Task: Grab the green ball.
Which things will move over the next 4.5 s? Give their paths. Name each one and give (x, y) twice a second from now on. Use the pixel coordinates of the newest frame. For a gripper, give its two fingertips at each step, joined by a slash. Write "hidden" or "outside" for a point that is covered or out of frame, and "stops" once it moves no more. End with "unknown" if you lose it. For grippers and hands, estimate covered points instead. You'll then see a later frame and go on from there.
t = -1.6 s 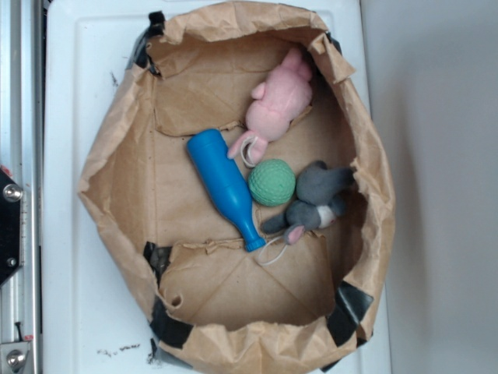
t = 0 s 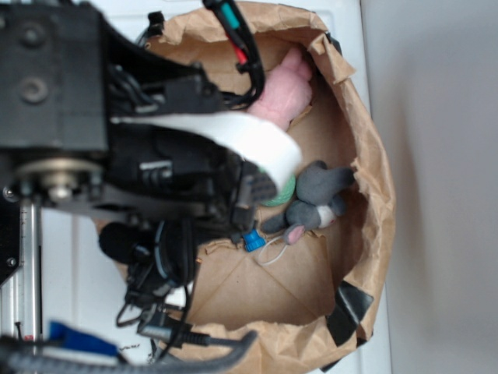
blue plastic bottle: (223, 185) (223, 185) (223, 185) (223, 185) (223, 185) (223, 185) (223, 185) (222, 187) (218, 193) (217, 196)
black robot gripper: (183, 125)/(175, 222) (205, 137)/(195, 222) (226, 149)/(216, 222) (245, 155)/(235, 219) (255, 138)/(248, 206) (264, 120)/(262, 193) (274, 122)/(272, 194) (270, 136)/(266, 204) (268, 150)/(262, 214) (270, 159)/(264, 212)

